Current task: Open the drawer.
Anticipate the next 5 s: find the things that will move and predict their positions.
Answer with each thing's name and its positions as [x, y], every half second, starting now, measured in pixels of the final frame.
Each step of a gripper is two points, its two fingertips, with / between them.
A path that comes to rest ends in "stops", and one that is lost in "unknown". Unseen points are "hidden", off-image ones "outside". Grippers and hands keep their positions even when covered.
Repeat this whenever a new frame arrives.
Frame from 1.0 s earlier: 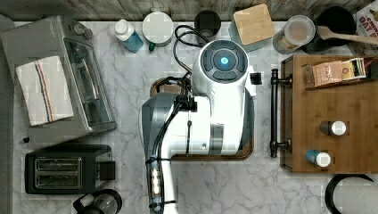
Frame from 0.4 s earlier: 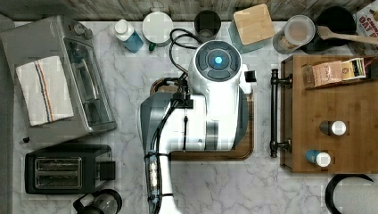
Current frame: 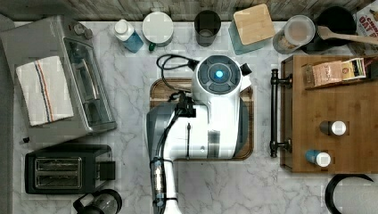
gripper: [222, 107]/[193, 99] [251, 110]/[222, 107] [295, 106]/[265, 103] [302, 108]/[273, 105] [295, 105]/[267, 102] [291, 105]/[265, 103] [287, 109]/[262, 106] [287, 105]/[262, 103] [281, 108]/[257, 106] [279, 109]/[254, 107] [275, 109]/[252, 108]

